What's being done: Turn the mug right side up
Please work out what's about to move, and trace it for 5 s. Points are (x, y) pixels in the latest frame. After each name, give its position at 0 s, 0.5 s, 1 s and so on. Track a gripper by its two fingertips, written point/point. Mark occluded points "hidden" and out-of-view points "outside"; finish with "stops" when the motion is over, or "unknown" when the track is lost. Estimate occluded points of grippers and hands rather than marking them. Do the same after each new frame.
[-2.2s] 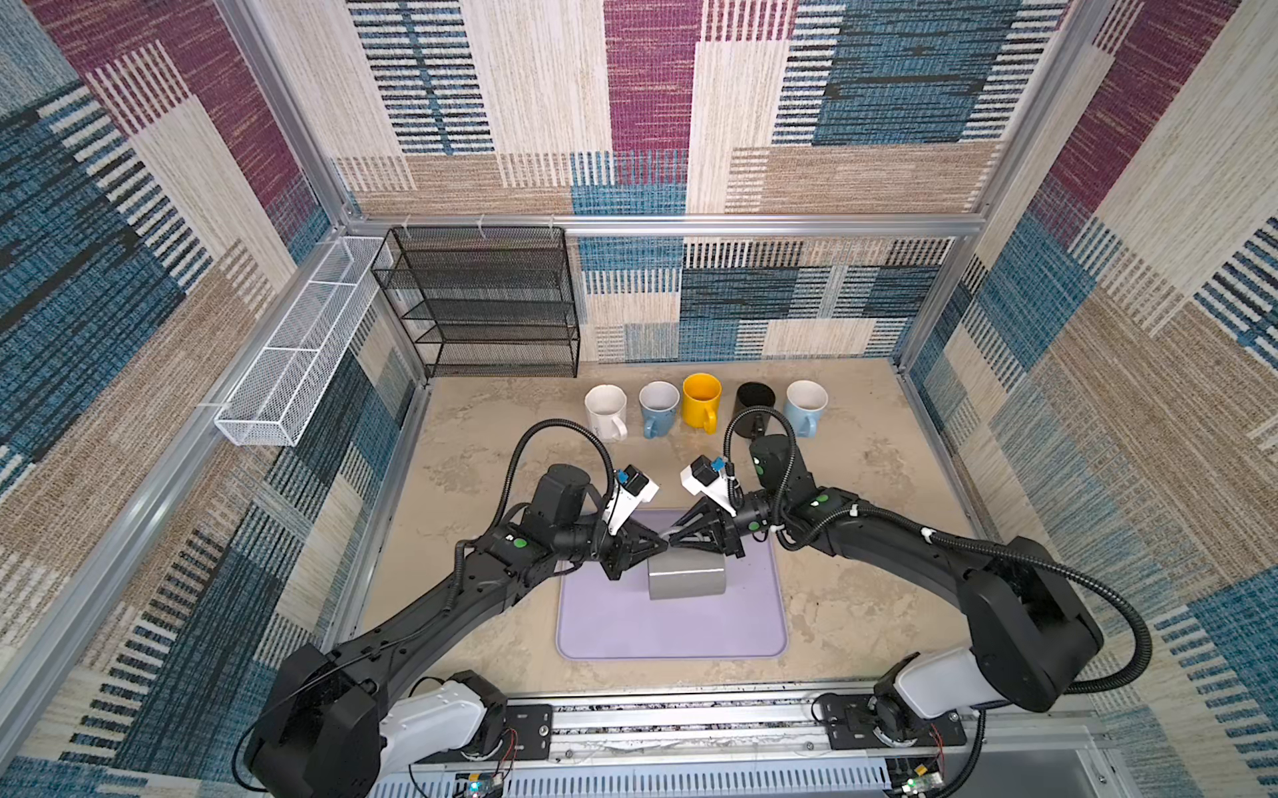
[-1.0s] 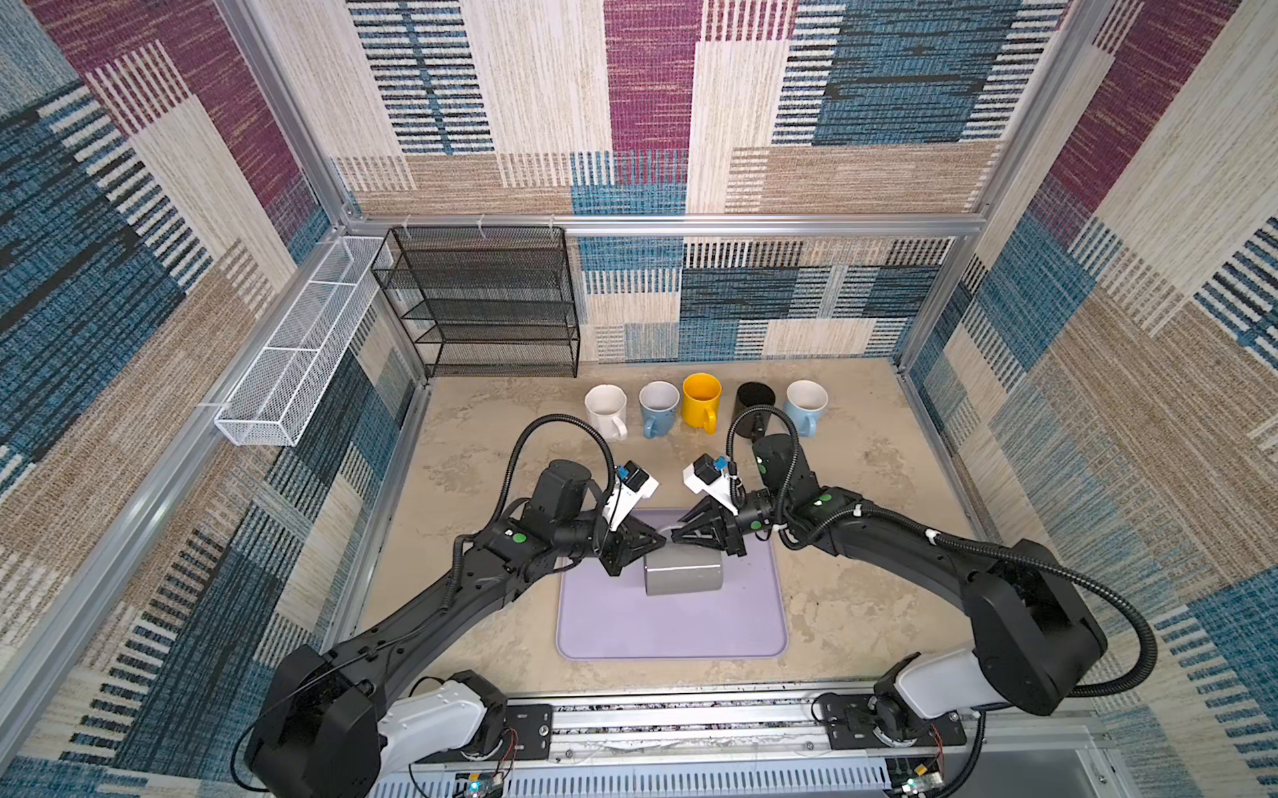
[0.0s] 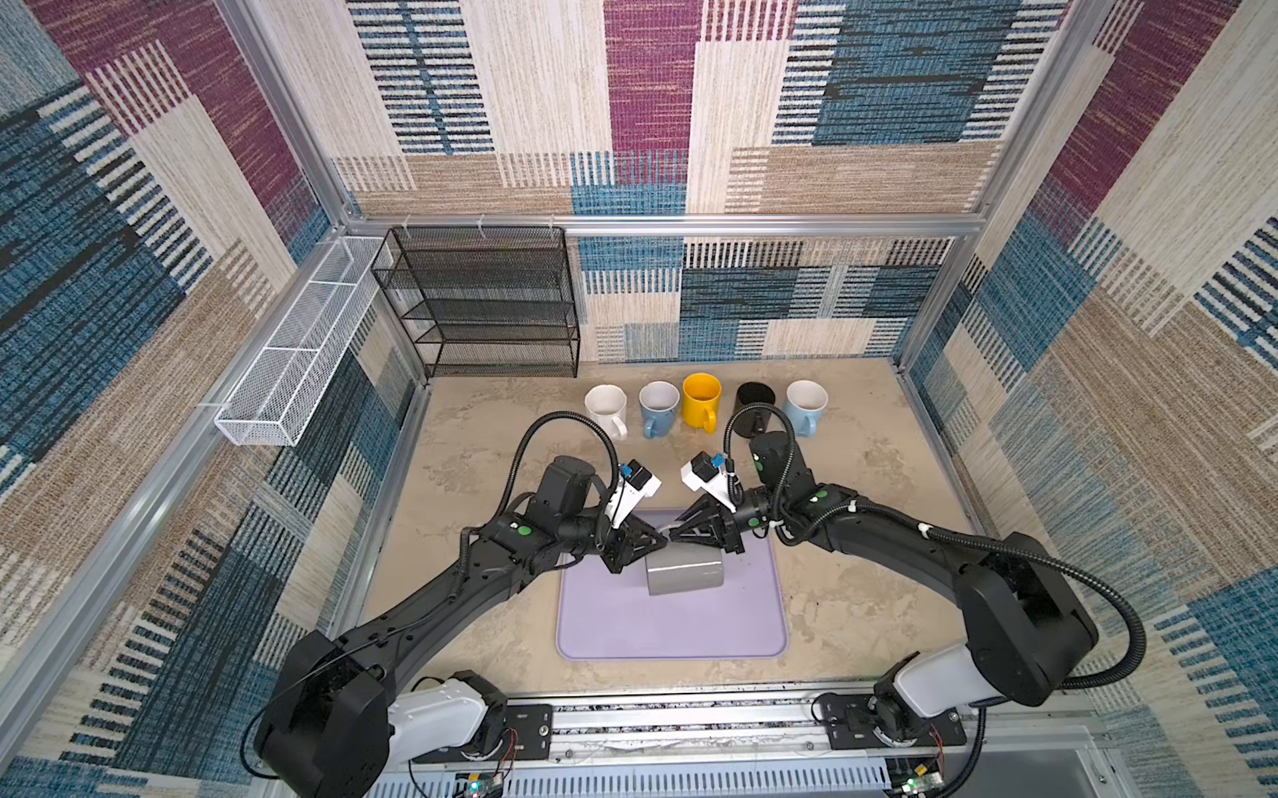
gray mug: (685, 567) (675, 566) (665, 565) (658, 565) (661, 568) (661, 570) (662, 566) (664, 553) (662, 528) (652, 507) (639, 495)
robot's left gripper: (662, 538)/(666, 542) (661, 536)/(664, 540) (652, 529)/(656, 534) (650, 537)/(653, 542) (655, 540)/(658, 545) (655, 539)/(658, 544) (647, 519)/(655, 529) (628, 497)/(639, 505) (587, 496)/(599, 498) (579, 515)/(592, 513) (573, 490)/(587, 488)
robot's right gripper: (670, 537)/(669, 531) (671, 537)/(671, 530) (673, 540)/(673, 524) (669, 536)/(669, 518) (668, 541)/(666, 524) (668, 540)/(667, 537) (675, 537)/(675, 531) (676, 535)/(677, 529) (682, 505)/(685, 500) (672, 488)/(675, 482) (657, 485)/(660, 480)

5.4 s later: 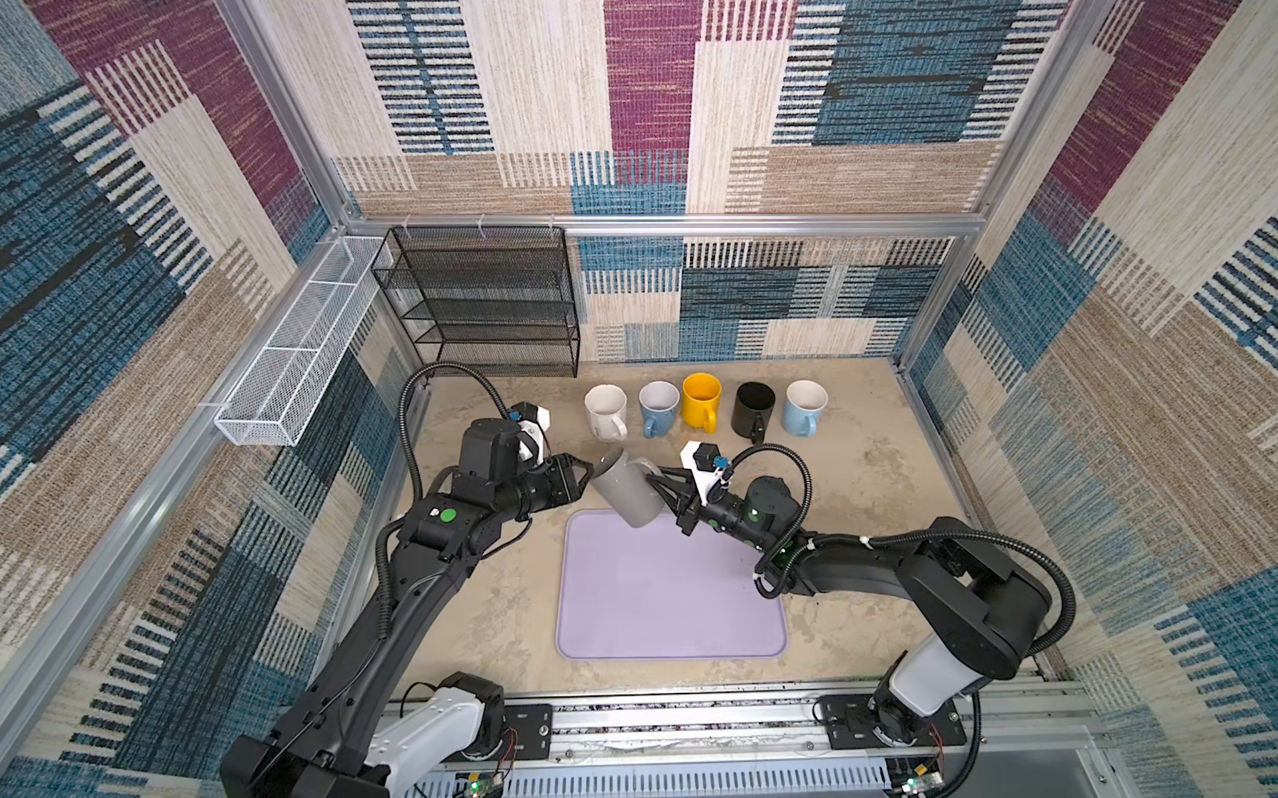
gray mug: (629, 489) (624, 501) (621, 519) (615, 532) (609, 535) (613, 527) (615, 518) (605, 512) (587, 500) (567, 466) (561, 431)
robot's left gripper: (575, 474)/(593, 469) (593, 480)/(610, 470) (597, 520)/(613, 504) (598, 532)/(616, 513) (597, 543)/(613, 522) (600, 542)/(609, 527) (603, 534)/(605, 530) (590, 531)/(593, 527) (580, 518)/(583, 515) (562, 485)/(566, 483) (556, 435)/(560, 435)
robot's right gripper: (648, 476)/(652, 470) (635, 485)/(639, 478) (626, 506)/(631, 499) (619, 523)/(623, 516) (613, 532)/(617, 524) (608, 540)/(611, 532) (607, 545)/(610, 537) (592, 548)/(598, 533) (600, 545)/(616, 517) (663, 472)/(688, 452) (700, 462)/(728, 447)

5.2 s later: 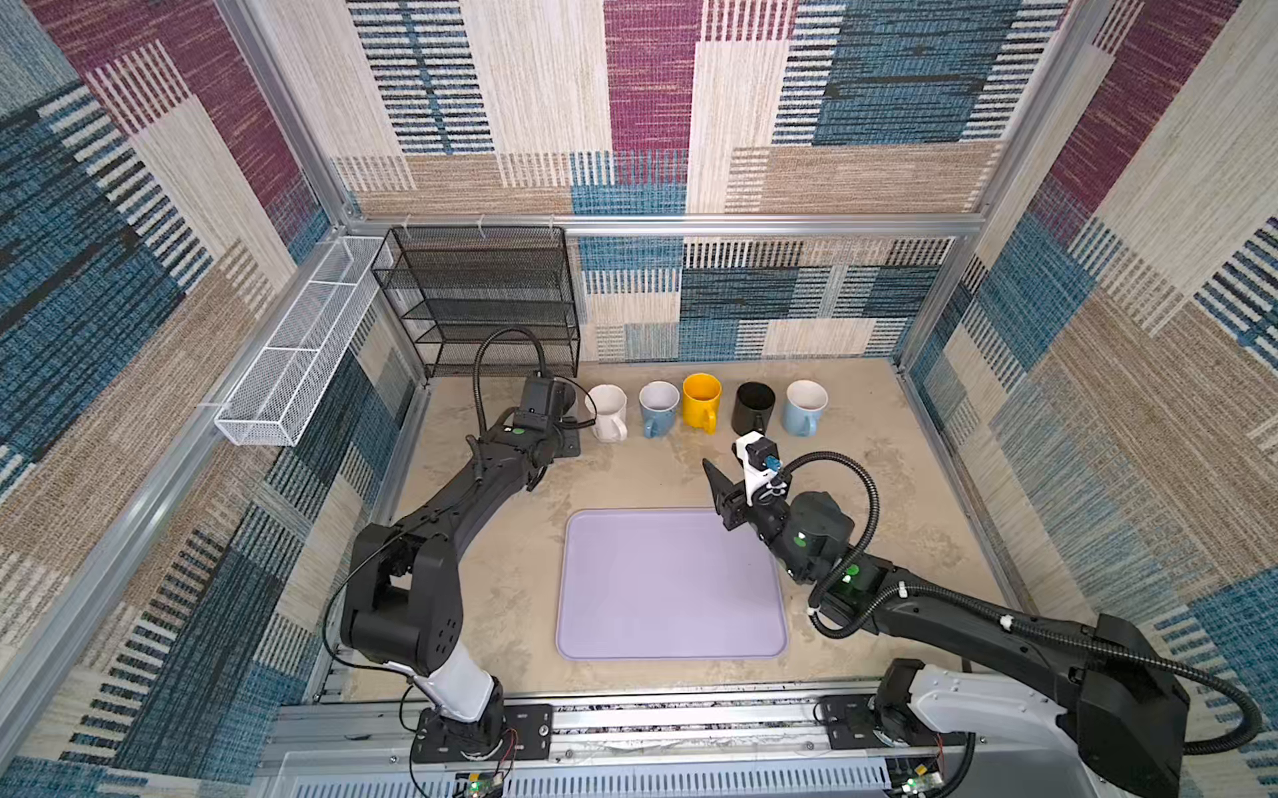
robot's left gripper: (556, 434)/(561, 433) (561, 429)/(565, 429) (563, 434)/(567, 434) (565, 436)/(569, 436) (558, 426)/(577, 424) (557, 416)/(584, 414) (602, 424)/(625, 423) (608, 429)/(628, 428) (601, 427)/(622, 427) (547, 395)/(601, 392) (471, 463)/(525, 458)
robot's right gripper: (705, 461)/(733, 447) (715, 463)/(743, 451) (714, 467)/(744, 455) (710, 466)/(742, 453) (708, 463)/(740, 451) (706, 461)/(739, 449) (705, 460)/(738, 447) (711, 462)/(745, 450) (712, 462)/(747, 450) (766, 414)/(822, 412) (846, 407)/(903, 418)

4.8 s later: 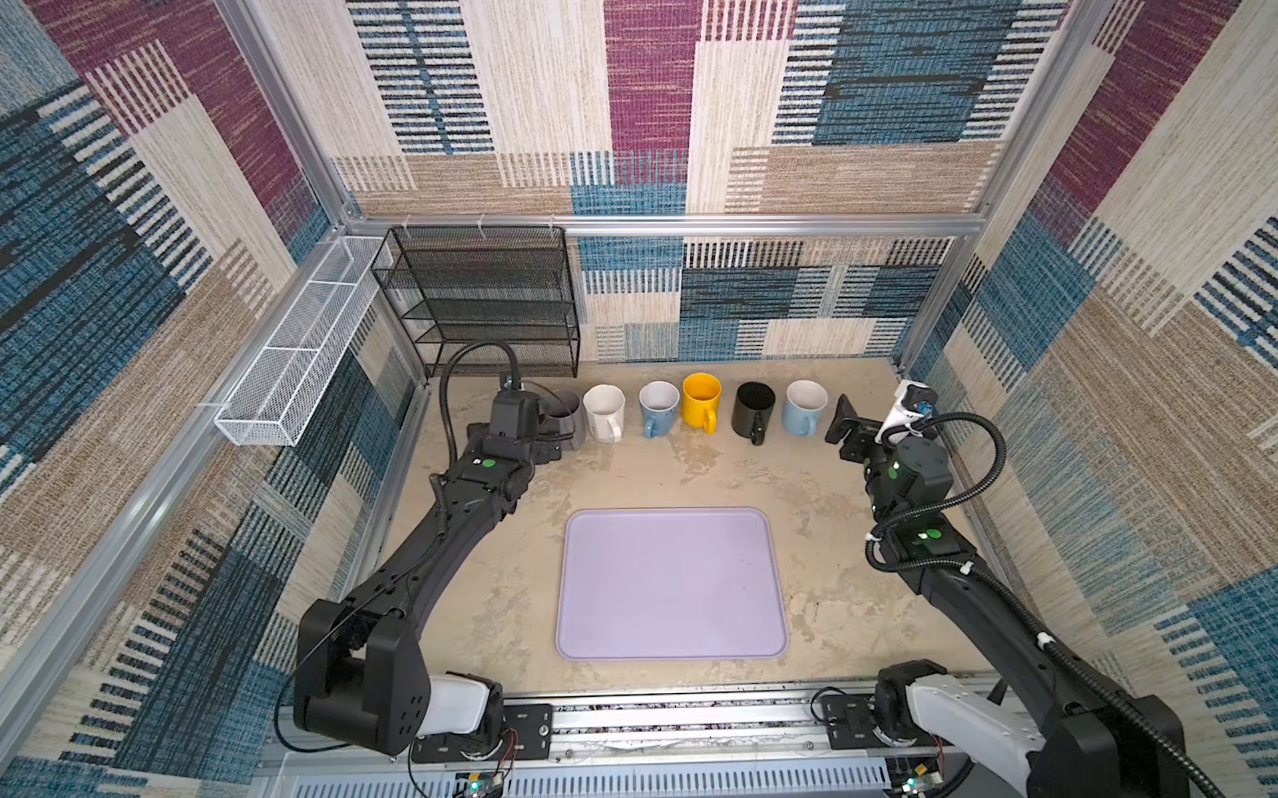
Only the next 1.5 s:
robot's left gripper: (489, 432)/(544, 429) (461, 495)/(514, 487) (475, 490)/(524, 486) (477, 480)/(526, 476)
robot's right gripper: (841, 398)/(898, 411) (838, 424)/(894, 431) (830, 468)/(880, 469) (825, 465)/(875, 466)

